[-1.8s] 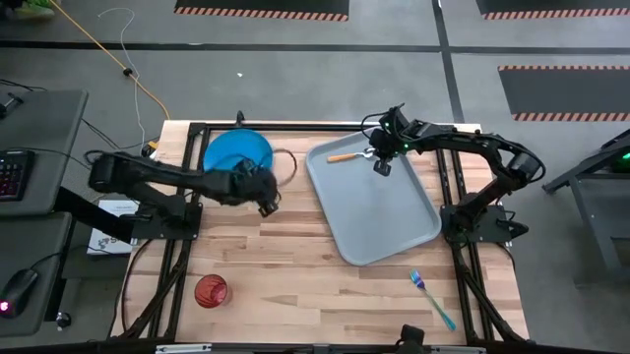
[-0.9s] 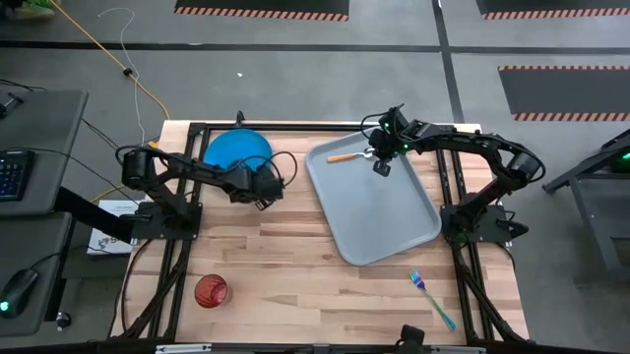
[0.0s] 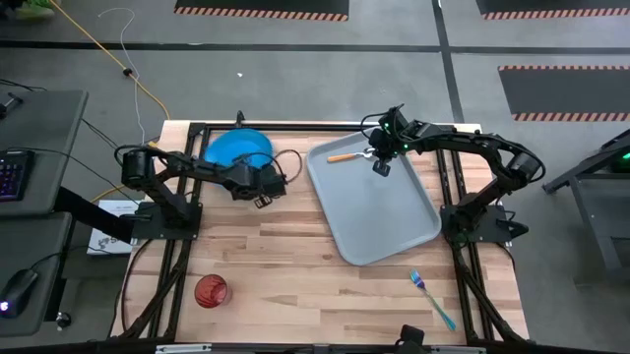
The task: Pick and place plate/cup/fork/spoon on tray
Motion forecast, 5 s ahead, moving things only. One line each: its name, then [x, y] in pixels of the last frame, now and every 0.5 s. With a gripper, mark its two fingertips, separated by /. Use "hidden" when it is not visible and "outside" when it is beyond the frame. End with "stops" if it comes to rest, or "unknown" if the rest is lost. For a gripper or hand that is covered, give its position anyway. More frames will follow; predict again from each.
blue plate: [238, 157] [267, 133] [324, 170] [370, 199] [372, 199] [374, 201] [376, 198] [379, 194] stops
robot's left gripper: [256, 175]/[256, 175] [272, 161]/[272, 161] [326, 198]/[326, 198] [349, 219]/[349, 219] [354, 220]/[353, 221] [357, 217]/[355, 221] [363, 216]/[358, 228] [362, 206]/[358, 219] [353, 196]/[349, 209] [314, 156]/[314, 170] [276, 146]/[277, 160]
robot's right gripper: [373, 155]/[373, 155] [370, 141]/[370, 141] [387, 113]/[387, 113] [389, 116]/[389, 116] [390, 118]/[390, 118] [389, 119]/[389, 119] [389, 119]/[389, 119] [389, 119]/[389, 119] [390, 122]/[390, 122] [385, 133]/[385, 133] [382, 132]/[382, 132]

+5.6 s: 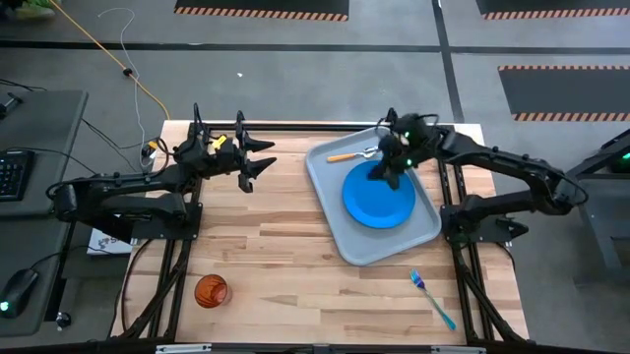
iridescent metal fork: [432, 299] [432, 299] [432, 299] [432, 299] [432, 299] [426, 296] [419, 293] [411, 290] [354, 225] [323, 189] [320, 184]
robot's left gripper: [275, 144]/[277, 158] [275, 144]/[277, 158] [275, 145]/[277, 158] [275, 145]/[277, 158] [275, 144]/[277, 158] [275, 144]/[277, 158] [275, 144]/[277, 158] [275, 144]/[277, 158] [281, 165]/[280, 180] [307, 176]/[306, 189] [312, 182]/[311, 194]
robot's right gripper: [367, 178]/[368, 175] [418, 245]/[427, 238] [420, 286]/[430, 280] [423, 299]/[434, 293] [423, 298]/[433, 291] [426, 294]/[429, 292] [428, 294]/[428, 294] [406, 281]/[406, 281] [345, 220]/[345, 220] [319, 192]/[319, 192] [317, 185]/[317, 185]

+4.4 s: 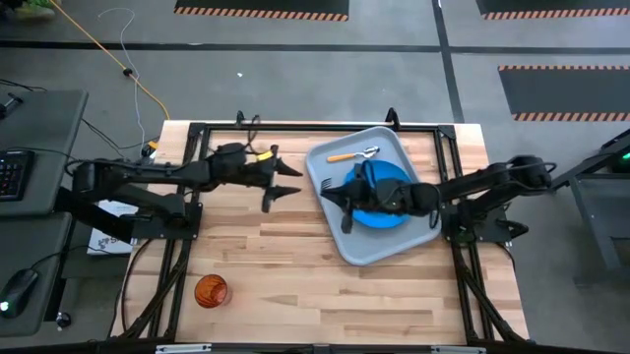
iridescent metal fork: [324, 191] [320, 184] [320, 185] [320, 180] [319, 178] [317, 181] [317, 182] [313, 178] [302, 189] [293, 206] [292, 214]
robot's left gripper: [303, 176]/[302, 189] [312, 180]/[310, 193] [313, 191]/[310, 204] [318, 182]/[317, 195] [318, 184]/[318, 198] [318, 188]/[318, 196] [318, 190]/[318, 194] [316, 188]/[316, 191] [298, 204]/[297, 207] [272, 230]/[272, 232] [276, 233]/[276, 235]
robot's right gripper: [322, 193]/[322, 193] [317, 187]/[317, 187] [317, 188]/[317, 188] [317, 182]/[317, 182] [317, 178]/[317, 178] [317, 179]/[317, 179] [317, 181]/[317, 181] [317, 185]/[318, 174] [319, 195]/[320, 181] [323, 200]/[323, 186] [326, 203]/[326, 190]

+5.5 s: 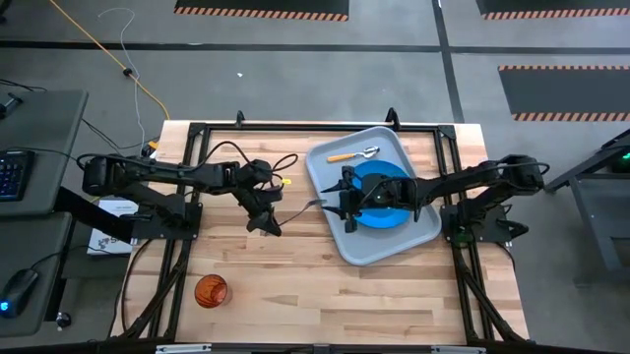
iridescent metal fork: [294, 215] [295, 215] [296, 215] [296, 215] [322, 196] [357, 166] [368, 153] [380, 153] [390, 153] stops
robot's left gripper: [280, 233]/[280, 235] [281, 234]/[281, 235] [281, 233]/[281, 235] [283, 232]/[282, 233] [291, 205]/[289, 211] [292, 165]/[292, 173] [298, 164]/[299, 173] stops
robot's right gripper: [322, 207]/[321, 193] [318, 205]/[318, 192] [317, 206]/[317, 198] [317, 201]/[317, 200] [337, 193]/[337, 193] [382, 151]/[382, 151] [399, 147]/[399, 147] [418, 145]/[418, 145] [423, 150]/[423, 150] [418, 144]/[418, 144] [418, 145]/[418, 145]

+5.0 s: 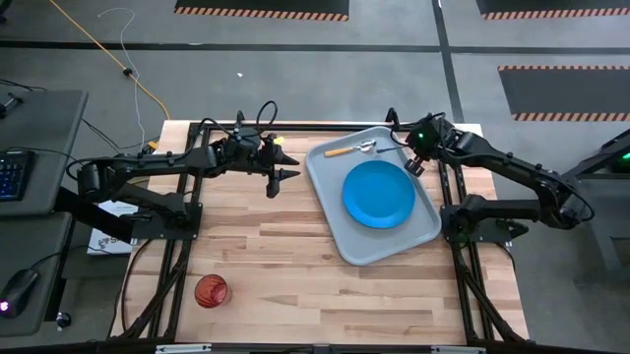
iridescent metal fork: [388, 149] [381, 152] [375, 155] [368, 157] [369, 159] [369, 158] [366, 153] [359, 154] stops
robot's right gripper: [418, 145]/[418, 145] [395, 151]/[395, 151] [392, 152]/[392, 152] [392, 152]/[392, 152] [393, 155]/[393, 155] [395, 154]/[395, 154] [391, 153]/[391, 153] [382, 153]/[382, 153] stops

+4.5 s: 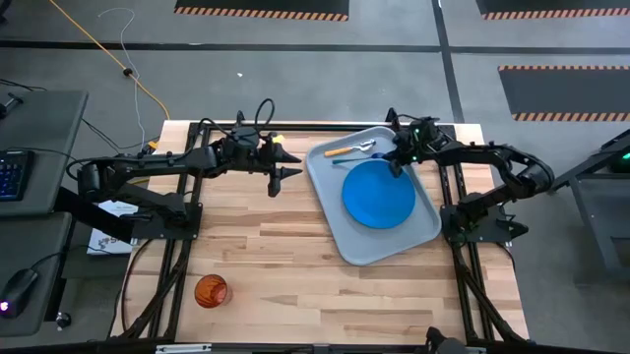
robot's right gripper: [382, 158]/[382, 158] [381, 156]/[381, 156] [380, 154]/[380, 154] [382, 157]/[383, 155] [382, 153]/[386, 148] [383, 148]/[387, 143] [365, 140]/[369, 135] [347, 147]/[347, 147] [346, 154]/[346, 154] stops

